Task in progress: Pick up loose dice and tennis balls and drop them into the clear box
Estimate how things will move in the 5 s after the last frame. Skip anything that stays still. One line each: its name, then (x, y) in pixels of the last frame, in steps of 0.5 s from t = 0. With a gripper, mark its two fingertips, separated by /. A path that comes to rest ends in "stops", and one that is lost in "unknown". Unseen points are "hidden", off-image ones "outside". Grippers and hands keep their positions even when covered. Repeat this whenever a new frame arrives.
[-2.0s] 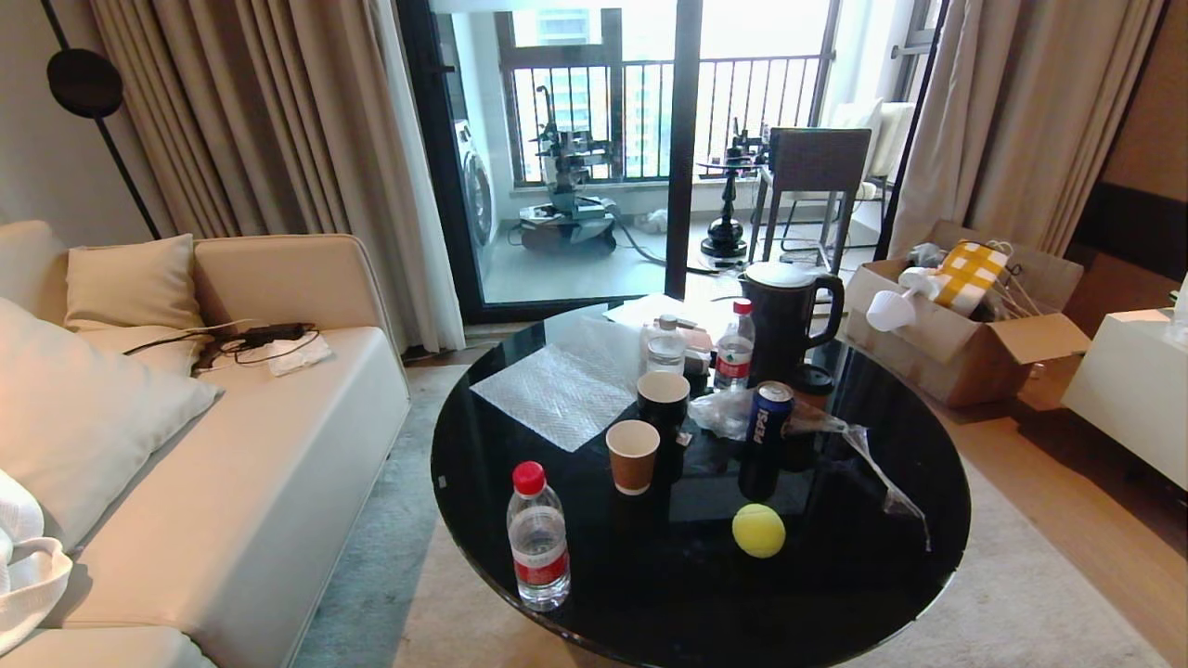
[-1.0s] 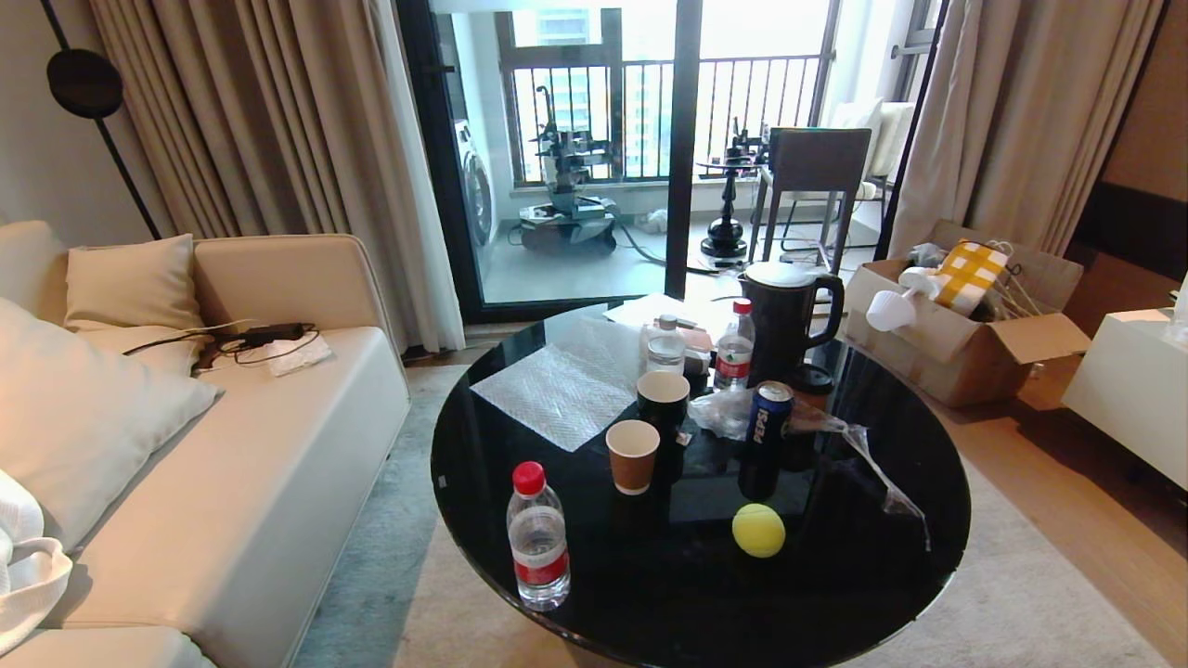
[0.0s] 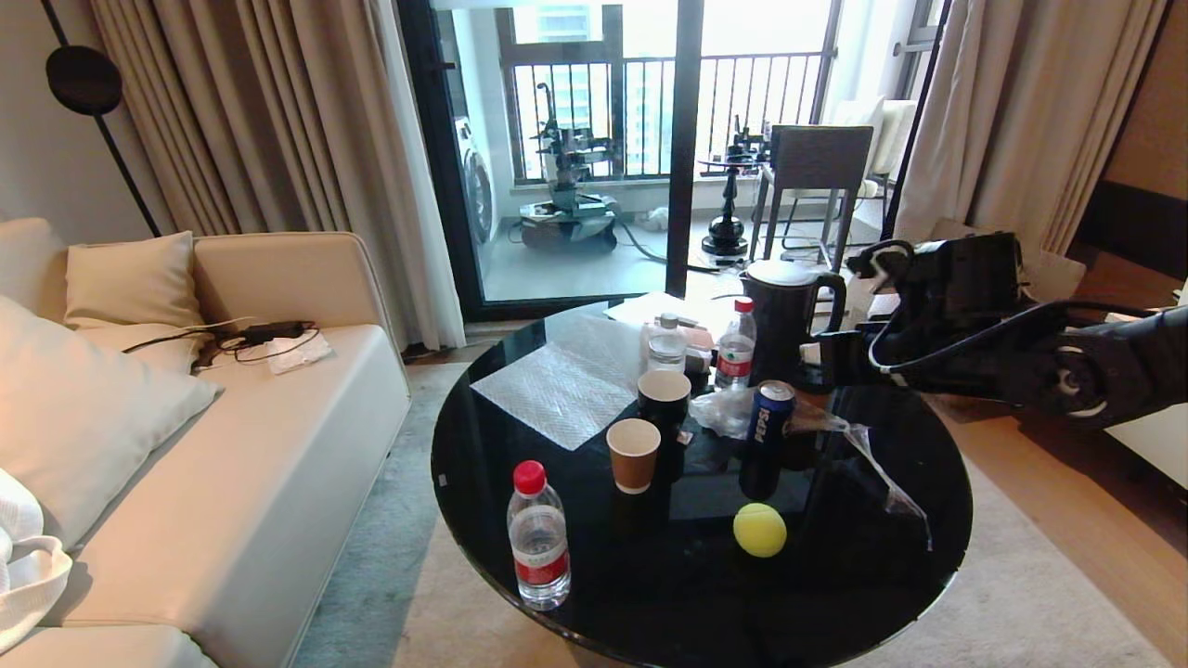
robot's right gripper: (811, 357)/(812, 357) (788, 401)/(812, 397) (765, 429)/(812, 419) (744, 443)/(796, 427) (744, 481)/(798, 458) (748, 509)/(800, 479) (737, 513)/(787, 482) (732, 521)/(780, 489) (728, 526)/(776, 494) (729, 533)/(777, 500) (734, 541)/(780, 505)

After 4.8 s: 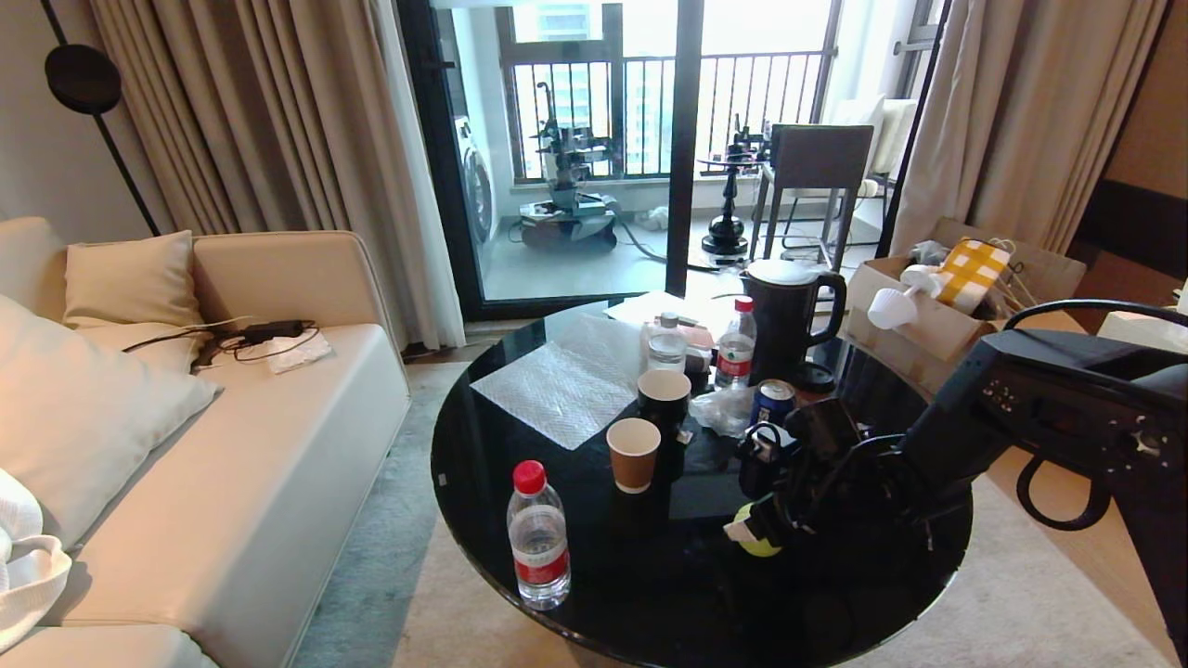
yellow tennis ball: (759, 531) (760, 530) (768, 523) (814, 501) (945, 509) (1132, 588) hidden hidden hidden hidden hidden
robot's right gripper: (732, 536)/(778, 501) (738, 541)/(778, 507) (747, 535)/(772, 513) (776, 506)/(806, 487) (872, 489)/(914, 476) (1086, 586)/(1150, 572) outside stops

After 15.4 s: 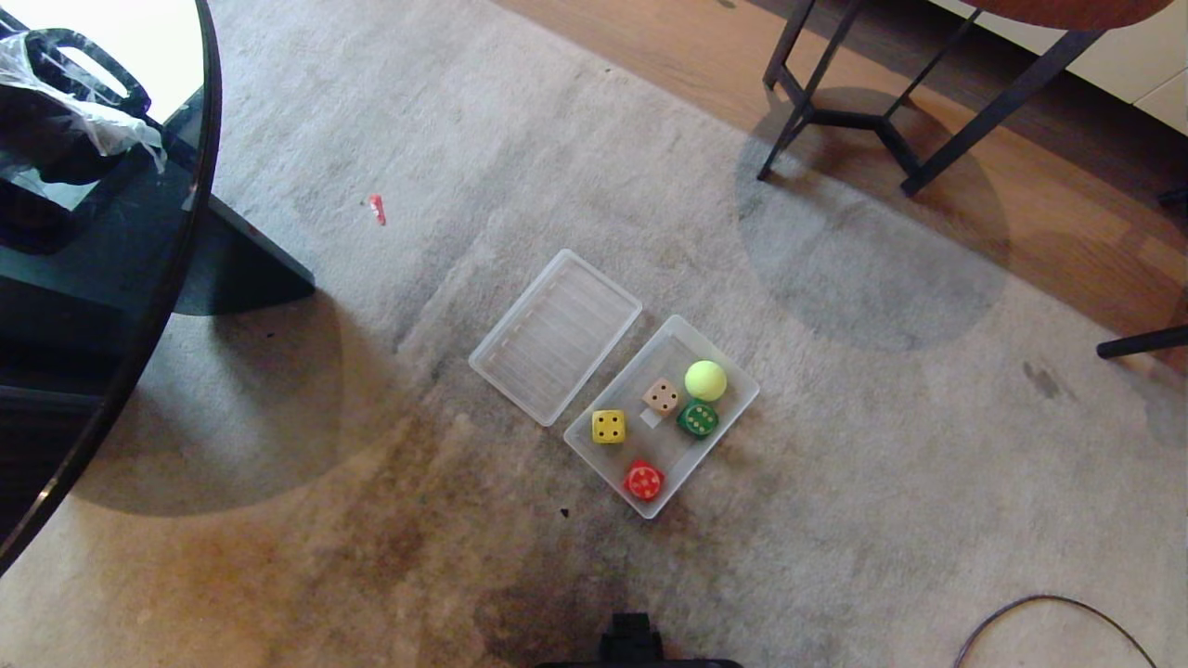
yellow tennis ball: hidden hidden hidden hidden hidden hidden (1099, 483) (937, 387) (845, 370) (809, 375) (778, 377)
robot's right gripper: outside outside outside outside outside outside (1060, 466)/(1119, 468) (899, 367)/(941, 374) (817, 369)/(851, 375) (791, 369)/(831, 376) (785, 374)/(836, 383)

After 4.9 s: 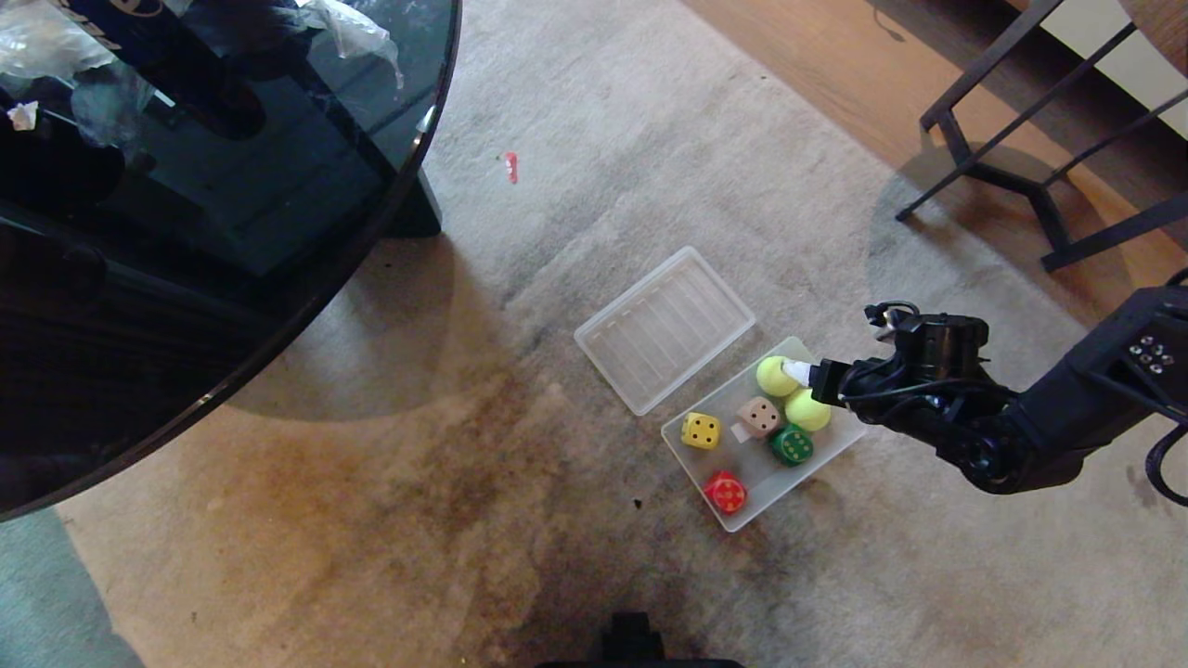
yellow tennis ball: (778, 377) (778, 379) (778, 379) (778, 379) (778, 379) (778, 379) (778, 379) (791, 385) (859, 416) (885, 429) (885, 429)
robot's right gripper: (784, 372)/(835, 381) (826, 388)/(867, 395) (975, 433)/(976, 433) outside outside outside stops

